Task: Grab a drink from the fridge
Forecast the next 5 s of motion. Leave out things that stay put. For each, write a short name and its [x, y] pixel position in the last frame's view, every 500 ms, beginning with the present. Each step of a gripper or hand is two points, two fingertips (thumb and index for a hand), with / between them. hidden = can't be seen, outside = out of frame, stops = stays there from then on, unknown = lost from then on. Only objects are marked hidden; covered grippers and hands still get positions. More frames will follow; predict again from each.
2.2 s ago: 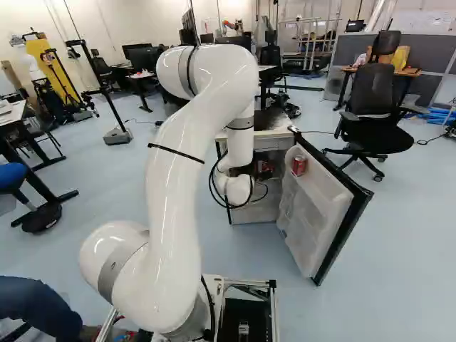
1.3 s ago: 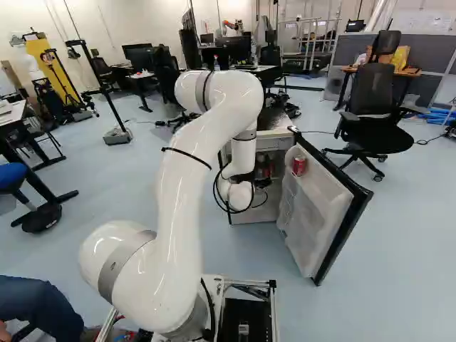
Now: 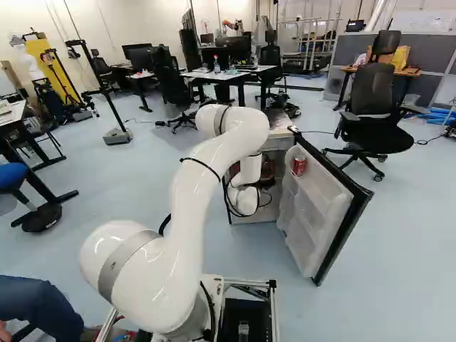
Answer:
black robot gripper: [241, 172]/[274, 172] [243, 172]/[274, 171] [244, 171]/[275, 171] [245, 170]/[276, 170] [245, 170]/[276, 170] [245, 170]/[276, 170] [246, 170]/[276, 170] [247, 169]/[276, 169] [249, 168]/[277, 168] [253, 168]/[275, 168] [256, 168]/[272, 168]

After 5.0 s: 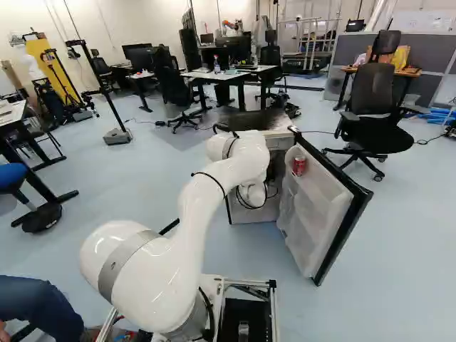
red soda can: hidden hidden hidden hidden [268, 170] [267, 170] [265, 170] [261, 172] [258, 174] [256, 173] [255, 168]
black robot gripper: [256, 168]/[272, 168] [259, 168]/[270, 168] [259, 168]/[271, 168] [261, 167]/[273, 167] [262, 168]/[273, 168] [261, 168]/[273, 168] [259, 169]/[271, 169] [255, 171]/[268, 171] [252, 173]/[265, 173] [250, 172]/[262, 172] [248, 167]/[261, 167]

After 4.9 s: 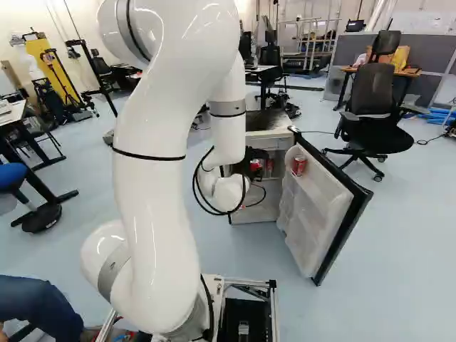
red soda can: [255, 169] [254, 162] [253, 156] [253, 150] [253, 147] [253, 143] [253, 137] [254, 131] [254, 126] stops
black robot gripper: [249, 168]/[261, 168] [247, 162]/[261, 162] [247, 155]/[260, 155] [247, 150]/[260, 150] [247, 147]/[260, 147] [247, 143]/[260, 143] [247, 136]/[260, 136] [247, 131]/[260, 131] [247, 125]/[261, 125] stops

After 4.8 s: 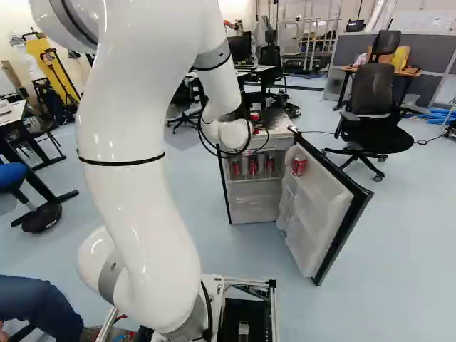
black robot gripper: [248, 123]/[261, 123] [248, 122]/[261, 122] [248, 120]/[261, 120] [247, 119]/[260, 119] [246, 118]/[259, 118] [246, 119]/[259, 119] [246, 119]/[259, 119] [242, 119]/[262, 119] [236, 120]/[268, 120] [230, 121]/[270, 121] [230, 123]/[271, 123]

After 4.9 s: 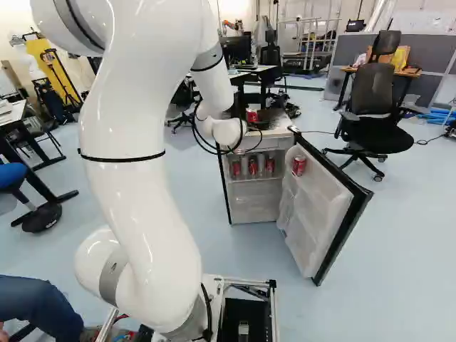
black robot gripper: [229, 123]/[269, 123] [237, 123]/[279, 125] [249, 123]/[290, 128] [264, 122]/[302, 133] [277, 121]/[311, 138] [288, 120]/[318, 141] [300, 118]/[327, 143] [310, 118]/[337, 143] [317, 121]/[343, 146] [322, 126]/[347, 151] [327, 131]/[350, 156]
human hand: [1, 326]/[7, 338] [1, 326]/[7, 338] [1, 326]/[7, 338] [1, 326]/[7, 338] [1, 319]/[8, 331] [1, 300]/[10, 313] [1, 285]/[14, 298] [1, 281]/[16, 293] stops

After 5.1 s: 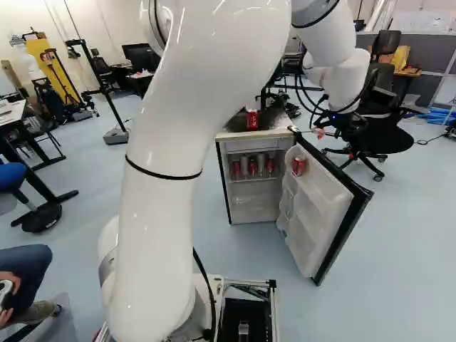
mini fridge door: [321, 207] [321, 207] [321, 207] [321, 207] [321, 207] [313, 208] [301, 209] [290, 209] [278, 207] [271, 204] [268, 203]
red soda can: [299, 165] [299, 165] [299, 165] [299, 165] [299, 165] [296, 165] [292, 165] [287, 165] [284, 163] hidden hidden
black robot gripper: [328, 132]/[351, 157] [331, 139]/[358, 166] [333, 150]/[363, 175] [331, 152]/[358, 180] [329, 155]/[355, 182] [322, 159]/[348, 185] [315, 162]/[340, 187] [307, 165]/[332, 189] [299, 167]/[323, 190] [292, 168]/[316, 190] [287, 168]/[311, 188]

